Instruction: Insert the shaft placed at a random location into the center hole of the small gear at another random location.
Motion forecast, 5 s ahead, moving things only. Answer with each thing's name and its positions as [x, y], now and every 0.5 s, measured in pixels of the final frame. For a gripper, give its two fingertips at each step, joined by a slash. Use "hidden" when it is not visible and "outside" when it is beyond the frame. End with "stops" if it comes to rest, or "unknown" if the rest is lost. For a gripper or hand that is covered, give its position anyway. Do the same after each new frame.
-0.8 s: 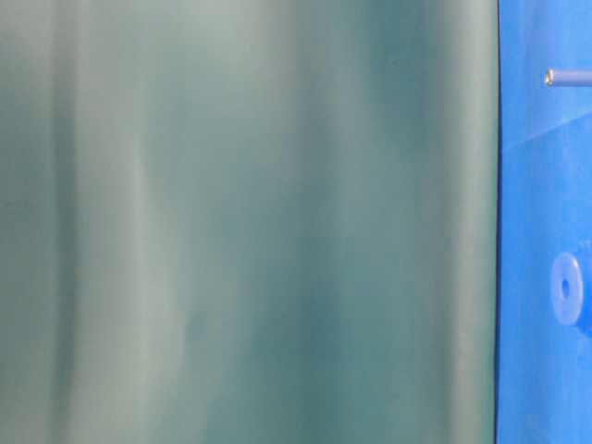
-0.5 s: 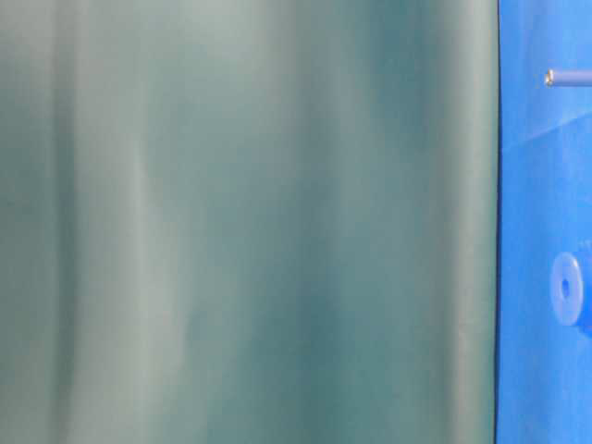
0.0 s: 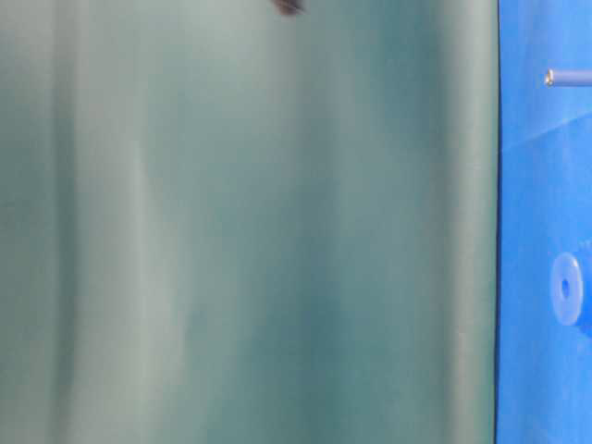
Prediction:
light blue shaft with brass tip: [579, 79] [579, 79] [579, 79] [549, 79] [519, 79] [497, 90] [487, 172] [480, 286] [512, 288] [544, 289] [575, 289]
black robot gripper: [296, 11]/[287, 12] [497, 68]/[462, 72] [585, 95]/[544, 92] [543, 95]/[516, 94] [498, 95]/[486, 96] [471, 109]/[465, 109] [462, 192]/[457, 190] [456, 305]/[451, 302] [489, 309]/[484, 304] [523, 310]/[517, 306] [555, 310]/[550, 305]

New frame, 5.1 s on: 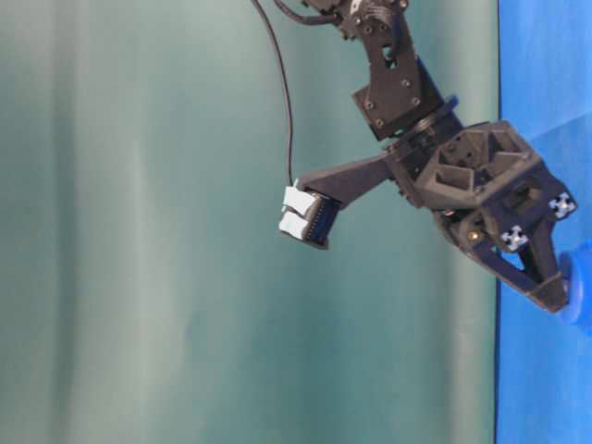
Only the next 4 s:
black robot gripper: [561, 309]/[555, 304] [562, 310]/[556, 306] [578, 323]/[543, 295] [469, 321]/[442, 293] [408, 274]/[395, 261] [383, 159]/[371, 162] [366, 95]/[350, 103] stops

